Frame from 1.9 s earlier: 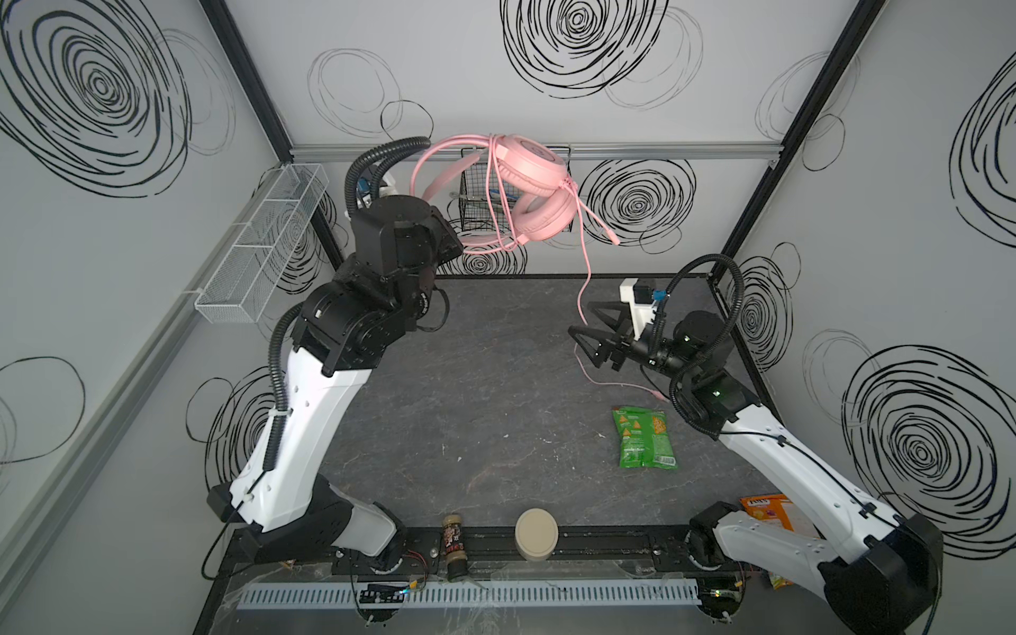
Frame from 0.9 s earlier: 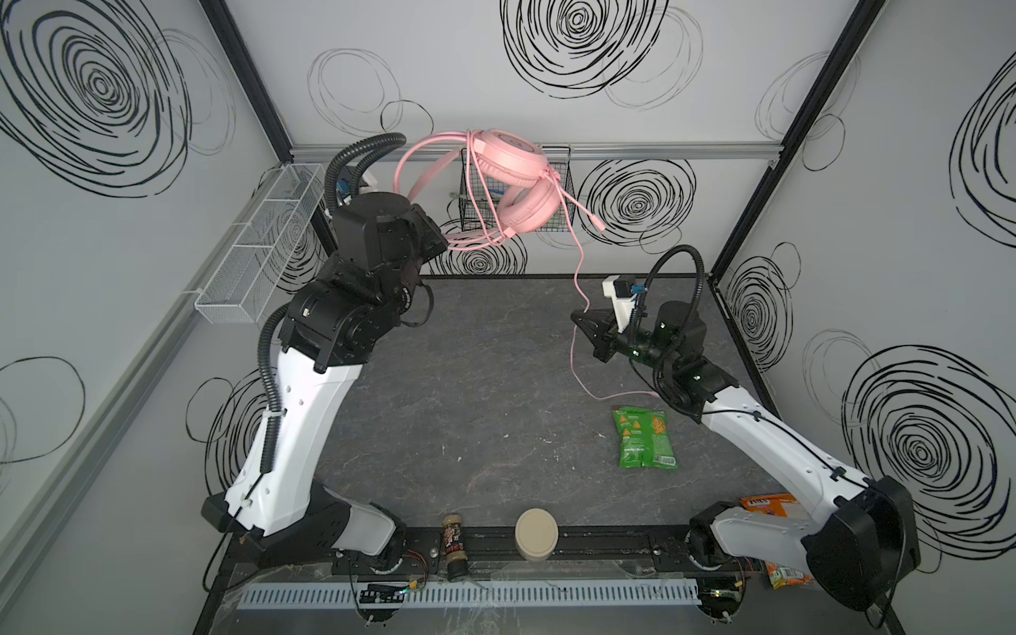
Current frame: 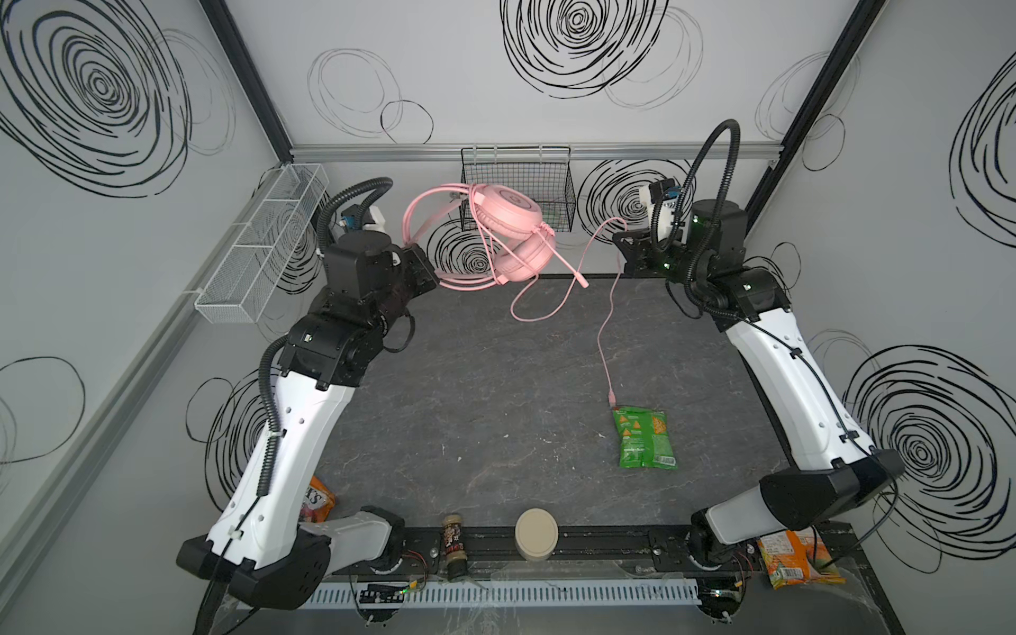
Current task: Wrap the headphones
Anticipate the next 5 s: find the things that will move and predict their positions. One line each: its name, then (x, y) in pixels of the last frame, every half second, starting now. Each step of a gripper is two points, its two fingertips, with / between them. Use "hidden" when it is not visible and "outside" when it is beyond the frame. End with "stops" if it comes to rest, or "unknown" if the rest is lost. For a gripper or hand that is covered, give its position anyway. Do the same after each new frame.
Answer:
pink headphones with cable: (489, 237) (512, 244) (544, 310) (539, 366) (520, 364) (494, 333) (474, 296) (476, 237) (492, 209) (516, 210) (531, 268)
robot's left gripper: (421, 252)/(423, 251) (446, 252)/(447, 251) (481, 297)/(482, 297) (481, 353)/(483, 354) (476, 360)/(478, 360) (436, 342)/(438, 342) (422, 320)/(423, 319) (431, 273)/(432, 272) (453, 237)/(453, 236) (458, 211)/(459, 210) (468, 271)/(470, 271)
robot's right gripper: (616, 235)/(616, 235) (606, 244)/(607, 243) (599, 214)/(599, 214) (599, 207)/(600, 207) (570, 214)/(571, 214) (566, 233)/(567, 233) (534, 309)/(534, 308) (549, 345)/(549, 344) (578, 323)/(578, 323) (583, 295)/(583, 294) (593, 255)/(594, 254)

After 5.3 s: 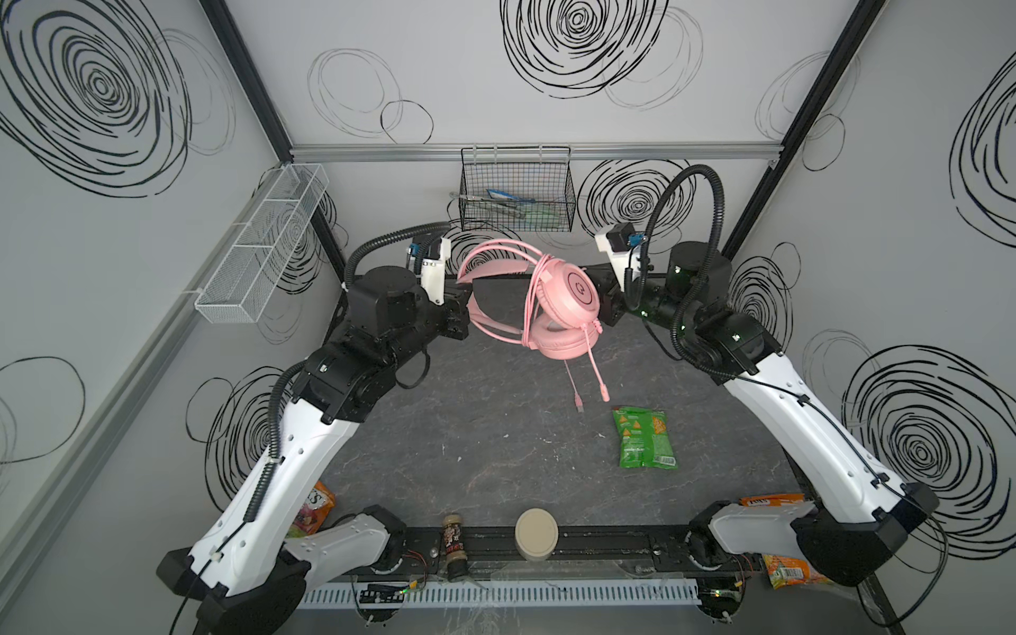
pink headphones with cable: (537, 300) (549, 330) (548, 305) (548, 279) (554, 283) (557, 289) (552, 279) (549, 291) (549, 360) (534, 379) (525, 365)
robot's left gripper: (470, 286)/(472, 286) (485, 302)/(487, 303) (485, 301)/(486, 302) (475, 264)/(477, 265) (486, 287)/(488, 287) (491, 292)/(493, 292) (486, 284)/(487, 284) (484, 289)/(485, 289) (483, 346)/(484, 347) (477, 353)/(479, 354) (467, 349)/(469, 350)
robot's right gripper: (577, 269)/(578, 269) (586, 292)/(586, 291) (590, 303)/(591, 302) (571, 307)/(571, 306) (562, 324)/(563, 324) (553, 312)/(560, 307) (550, 304)/(553, 302) (559, 283)/(559, 282) (565, 263)/(566, 262) (555, 278)/(555, 277) (567, 281)/(568, 280)

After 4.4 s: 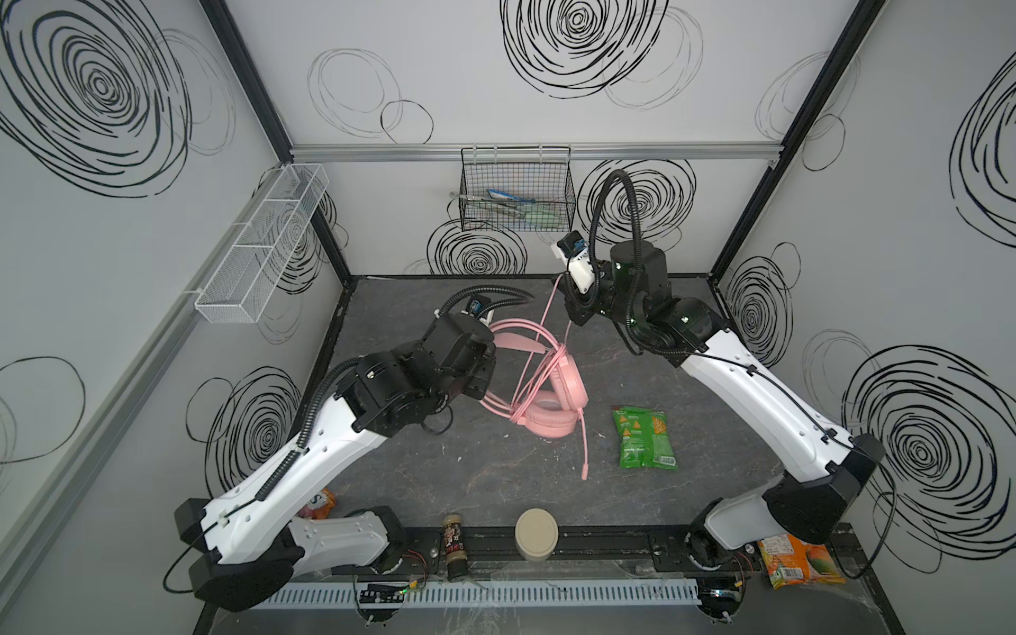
pink headphones with cable: (535, 381) (526, 367) (512, 350) (502, 317) (495, 297) (494, 286) (493, 276) (489, 254) (486, 236) (486, 229) (491, 224)
robot's left gripper: (478, 352)/(479, 353) (467, 349)/(469, 350) (450, 339)/(452, 339) (442, 313)/(444, 313) (425, 286)/(427, 286) (422, 283)/(424, 283) (425, 274)/(427, 273) (422, 264)/(424, 263) (420, 251)/(422, 250) (424, 251)/(426, 250) (427, 241)/(429, 240)
robot's right gripper: (556, 277)/(557, 277) (566, 282)/(567, 281) (561, 280)/(562, 279) (544, 294)/(545, 293) (554, 286)/(555, 285) (543, 271)/(544, 270) (538, 277)/(540, 276) (549, 276)/(550, 275) (553, 277)/(558, 273) (585, 312)/(602, 300) (589, 311)/(609, 293)

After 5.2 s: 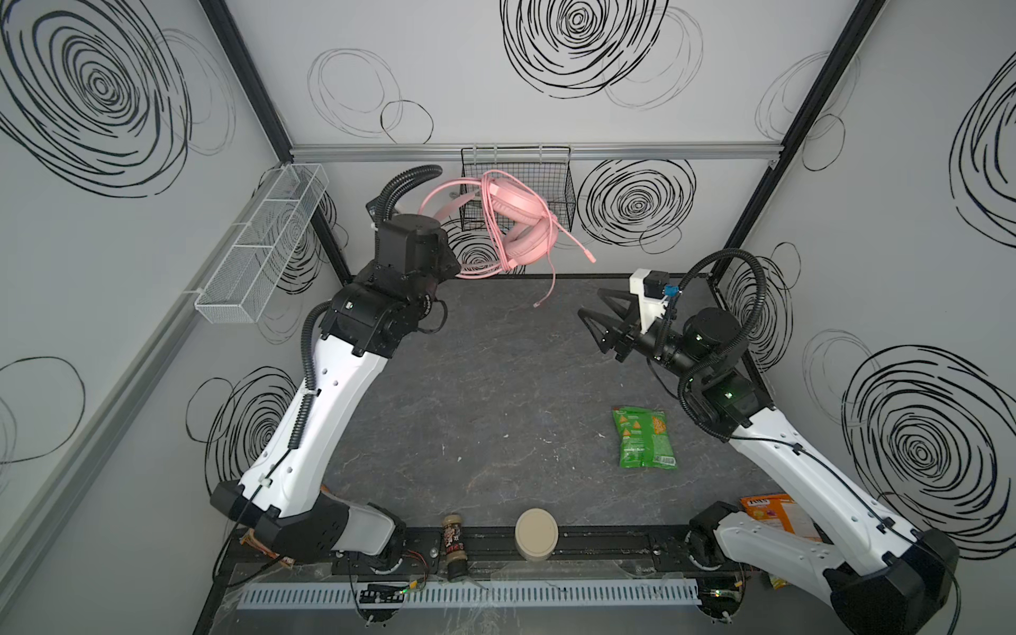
pink headphones with cable: (495, 224) (503, 219) (510, 219) (504, 239) (503, 235) (486, 221) (501, 245) (522, 279) (554, 339) (540, 367) (508, 343)
robot's left gripper: (430, 246)/(432, 245) (438, 242)/(439, 241) (443, 243)/(445, 242) (441, 254)/(442, 253) (445, 259)/(446, 258) (432, 240)/(433, 239) (454, 242)/(455, 241) (457, 275)/(458, 275) (500, 317)/(502, 318) (485, 340)/(487, 341) (454, 331)/(456, 331)
robot's right gripper: (580, 311)/(598, 292) (565, 313)/(581, 294) (551, 316)/(552, 315) (535, 352)/(535, 351) (558, 315)/(558, 314) (602, 308)/(603, 308) (614, 275)/(615, 275) (648, 228)/(649, 228) (642, 219)/(643, 219) (633, 185)/(633, 184) (604, 194)/(604, 194)

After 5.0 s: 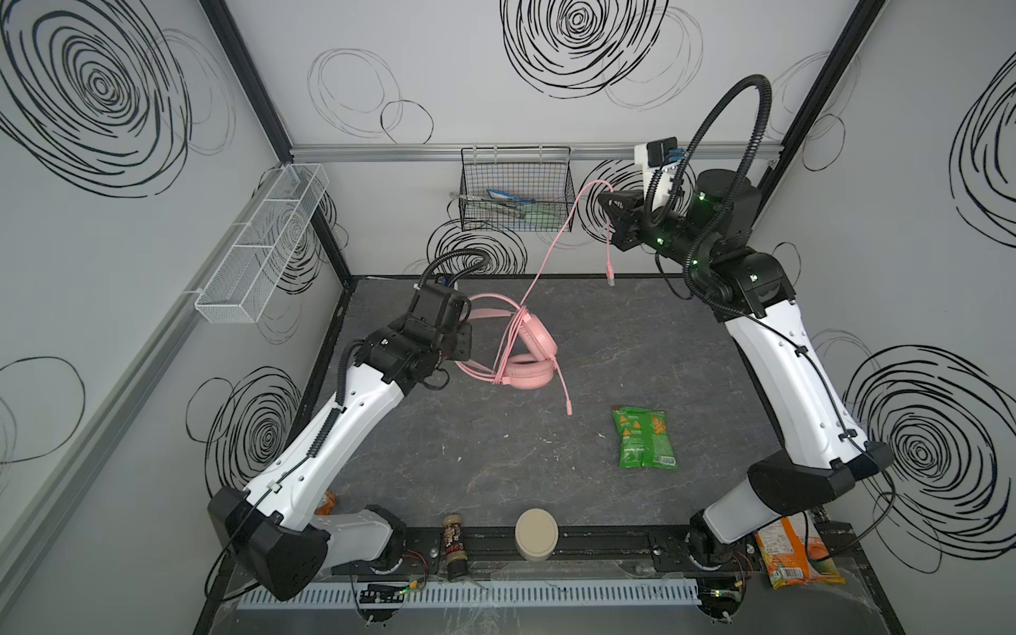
pink headphones with cable: (508, 343) (498, 321) (478, 277) (472, 240) (468, 217) (471, 207) (474, 210) (487, 220) (515, 242) (558, 289) (561, 313)
robot's left gripper: (454, 331)/(456, 331) (441, 320)/(443, 320) (431, 293)/(432, 292) (432, 267)/(433, 266) (436, 255)/(436, 254) (439, 243)/(439, 241) (437, 242)/(438, 241) (443, 242)/(444, 241) (469, 260)/(470, 260) (501, 295)/(502, 295) (500, 307)/(501, 307)
robot's right gripper: (604, 194)/(604, 194) (530, 234)/(530, 233) (504, 300)/(505, 299) (506, 325)/(506, 325) (510, 342)/(510, 341) (541, 321)/(542, 320) (514, 355)/(514, 354) (546, 329)/(546, 329) (562, 308)/(562, 307) (590, 299)/(590, 299) (602, 299)/(602, 298)

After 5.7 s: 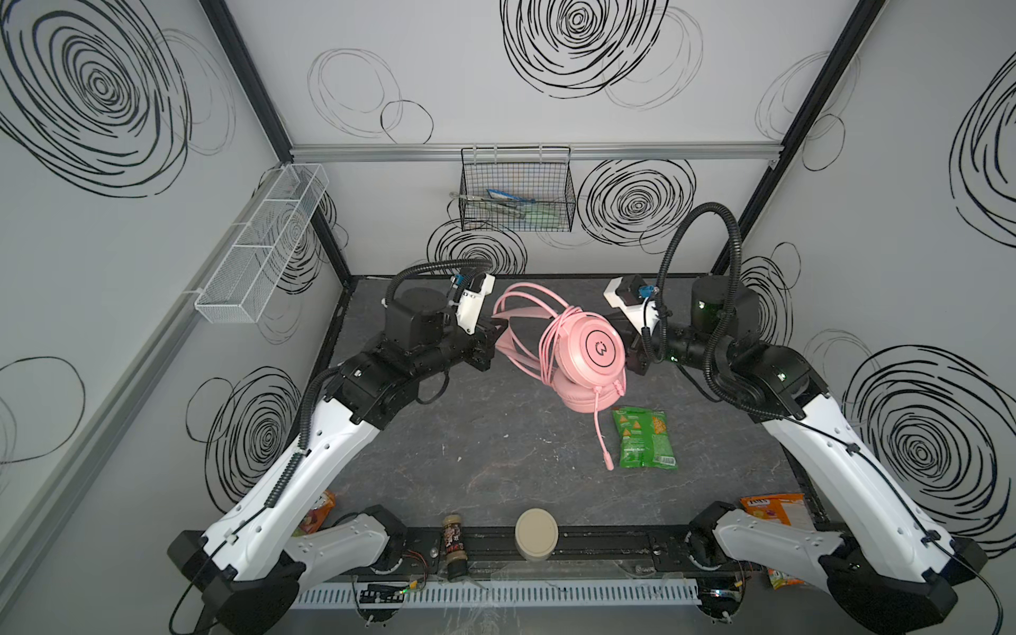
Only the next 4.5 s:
pink headphones with cable: (565, 348) (558, 334) (549, 313) (551, 291) (552, 269) (554, 248) (560, 248) (559, 245) (562, 236) (565, 230)
robot's left gripper: (507, 323)/(508, 324) (507, 322)/(509, 323) (492, 304)/(493, 305) (483, 247)/(484, 246) (495, 252)/(496, 251) (496, 269)/(497, 268) (502, 269)/(504, 268) (501, 267)/(502, 266) (503, 252)/(505, 251) (514, 252)/(516, 251)
robot's right gripper: (593, 321)/(594, 320) (605, 320)/(606, 319) (589, 291)/(590, 290) (579, 277)/(579, 277) (557, 319)/(558, 318) (558, 351)/(561, 344) (566, 354)/(574, 341) (577, 339)/(586, 342) (598, 355)/(595, 381) (585, 354)/(576, 387)

